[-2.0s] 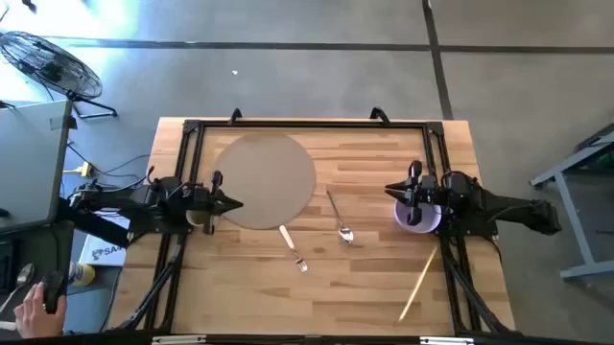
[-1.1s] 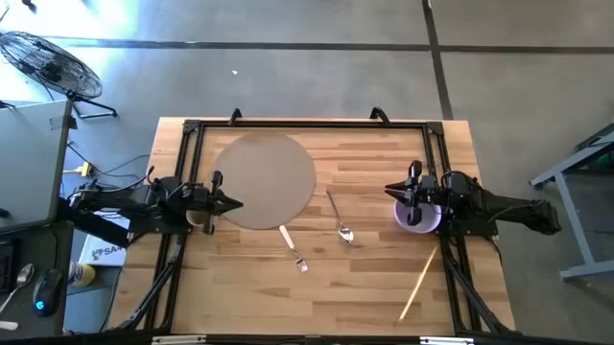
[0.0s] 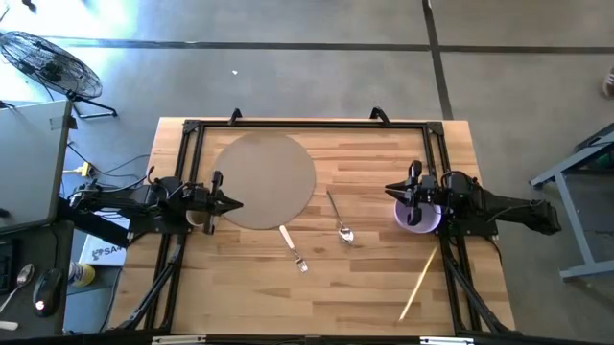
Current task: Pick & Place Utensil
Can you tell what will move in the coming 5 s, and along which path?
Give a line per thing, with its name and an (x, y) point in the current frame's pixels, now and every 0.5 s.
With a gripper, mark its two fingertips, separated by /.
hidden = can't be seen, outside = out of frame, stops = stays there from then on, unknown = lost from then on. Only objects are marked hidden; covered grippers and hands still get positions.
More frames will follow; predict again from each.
robot's right gripper: (385, 190)/(385, 187) (392, 175)/(393, 172) (382, 176)/(382, 176) (375, 183)/(375, 183) (378, 198)/(378, 198) (393, 215)/(396, 212) (394, 213)/(405, 210) (397, 217)/(405, 215) (393, 219)/(402, 217) (394, 219)/(401, 217) (395, 218)/(396, 218)

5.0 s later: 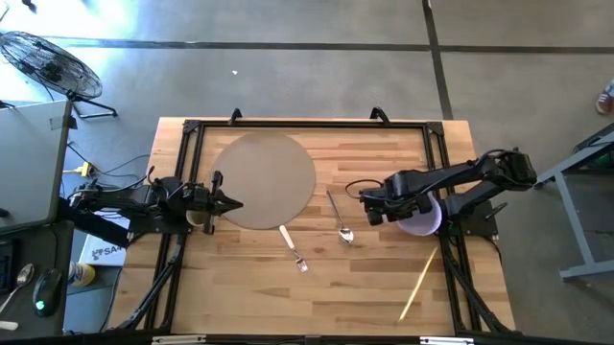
purple bowl: (418, 215) (415, 214) (387, 200) (359, 186) (322, 178) (283, 171) (275, 172) (273, 174) (269, 171) stops
robot's right gripper: (395, 218)/(396, 218) (393, 217)/(393, 217) (381, 211)/(381, 211) (345, 200)/(345, 200) (306, 190)/(306, 189) (293, 190)/(293, 190) (287, 193)/(287, 192) (283, 196)/(282, 195) (278, 191)/(277, 188) (276, 181)/(278, 170) (297, 179)/(300, 168)

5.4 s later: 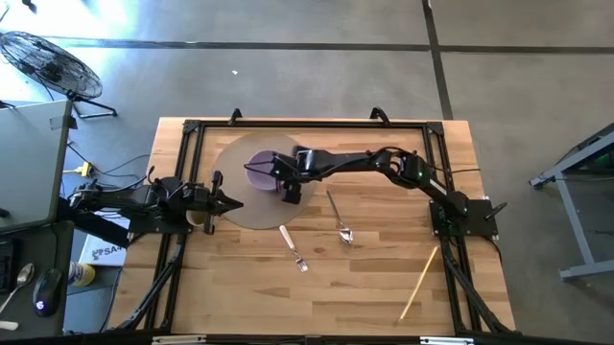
robot's left gripper: (243, 206)/(243, 206) (243, 206)/(243, 206) (243, 206)/(243, 206) (243, 206)/(243, 206) (243, 206)/(243, 206) (240, 212)/(240, 212) (241, 224)/(241, 225) (267, 241)/(263, 249) (295, 247)/(290, 259) (297, 240)/(291, 251) (295, 244)/(290, 253)
robot's right gripper: (287, 182)/(290, 172) (280, 182)/(283, 172) (276, 182)/(281, 173) (309, 207)/(315, 197) (336, 216)/(341, 208) (323, 237)/(327, 230) (318, 228)/(322, 221) (326, 232)/(331, 225) (332, 242)/(336, 235) stops

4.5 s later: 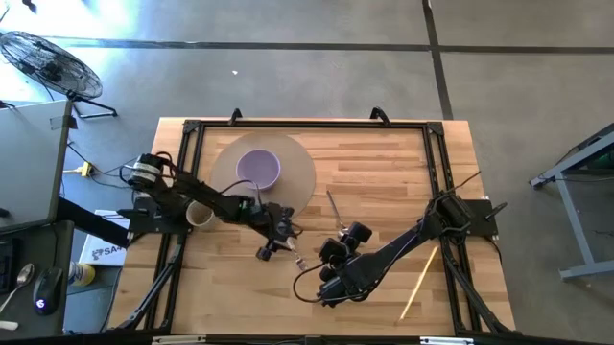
white-handled fork: (293, 248) (293, 248) (291, 249) (290, 249) (277, 237) (255, 192) (242, 162) (245, 168) (247, 171) stops
robot's left gripper: (297, 240)/(291, 251) (295, 244)/(290, 253) (292, 248)/(290, 251) (292, 248)/(291, 251) (285, 241)/(283, 244) (261, 180)/(261, 184) (247, 163)/(248, 166) (251, 168)/(251, 171) (252, 168)/(253, 173) (247, 163)/(249, 168) (253, 180)/(254, 186)
robot's right gripper: (334, 244)/(339, 237) (332, 242)/(337, 235) (331, 241)/(336, 235) (331, 241)/(336, 234) (332, 243)/(337, 236) (332, 245)/(337, 238) (332, 245)/(337, 238) (332, 245)/(337, 238) (330, 248)/(335, 241) (328, 244)/(333, 237) (326, 219)/(332, 215)

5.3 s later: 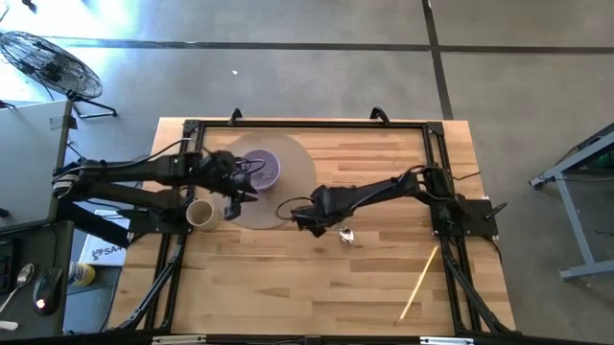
metal spoon: (340, 218) (340, 218) (340, 218) (339, 218) (331, 214) (312, 205) (299, 197) (301, 194) (301, 194) (300, 194) (283, 167)
robot's left gripper: (257, 193)/(257, 199) (261, 206)/(260, 212) (263, 204)/(262, 211) (262, 204)/(262, 211) (263, 203)/(263, 209) (269, 193)/(270, 202) (276, 179)/(279, 190) (288, 174)/(289, 185) (288, 167)/(290, 177) (289, 175)/(289, 175) (278, 148)/(278, 148)
robot's right gripper: (334, 213)/(340, 208) (343, 227)/(349, 223) (337, 222)/(344, 218) (337, 224)/(341, 222) (336, 223)/(338, 222) (315, 210)/(316, 209) (301, 199)/(302, 198) (298, 190)/(299, 189) (298, 190)/(299, 189) (297, 192)/(298, 190) (294, 202)/(301, 195)

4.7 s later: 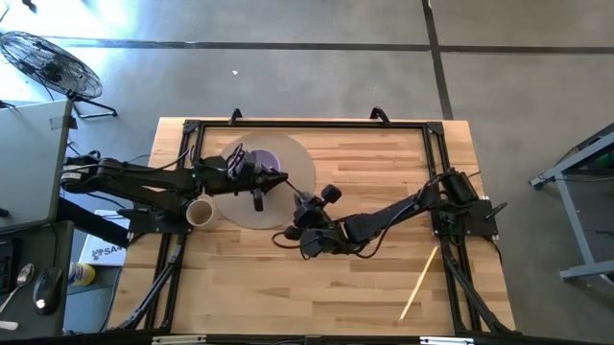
metal spoon: (299, 194) (272, 149) (258, 153) (258, 158) stops
robot's left gripper: (288, 174)/(288, 174) (268, 131)/(268, 131) (258, 138)/(258, 138) (257, 143)/(257, 143) (253, 142)/(254, 143) (250, 142)/(252, 142) (247, 142)/(254, 145) (228, 134)/(236, 140) (217, 180)/(218, 191) (198, 194)/(200, 205) (202, 196)/(203, 208)
robot's right gripper: (295, 195)/(297, 192) (294, 205)/(301, 197) (293, 207)/(299, 199) (292, 208)/(299, 200) (292, 208)/(298, 200) (292, 208)/(299, 200) (293, 207)/(299, 199) (293, 207)/(299, 199) (291, 202)/(298, 194) stops

